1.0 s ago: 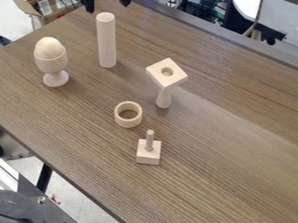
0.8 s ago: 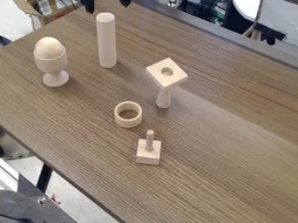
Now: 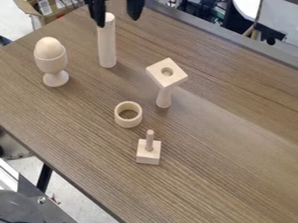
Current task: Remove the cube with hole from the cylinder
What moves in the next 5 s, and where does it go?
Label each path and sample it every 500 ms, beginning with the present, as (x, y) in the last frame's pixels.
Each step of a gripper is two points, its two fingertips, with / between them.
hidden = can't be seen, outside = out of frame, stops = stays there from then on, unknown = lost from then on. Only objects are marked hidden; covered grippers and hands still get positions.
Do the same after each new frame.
square wooden block with hole: (167, 74) (167, 74) (167, 74) (167, 74) (167, 74) (167, 74) (167, 74) (167, 74) (166, 74) (166, 74) (174, 63)
black robot gripper: (101, 26)/(135, 19) (127, 22)/(161, 15) (135, 31)/(171, 24) (137, 42)/(172, 33) (143, 51)/(178, 42) (147, 59)/(181, 50) (148, 66)/(183, 56) (149, 73)/(183, 62) (151, 78)/(183, 67) (153, 82)/(183, 72) (162, 71)/(192, 62)

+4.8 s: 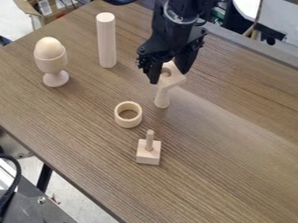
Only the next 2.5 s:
square wooden block with hole: (166, 74) (187, 45) (207, 45) (221, 83) (215, 95) (211, 95)
black robot gripper: (154, 83)/(183, 73) (173, 53)/(205, 46) (193, 52)/(225, 47) (206, 89)/(237, 84) (200, 87)/(233, 83) (197, 61)/(233, 57)

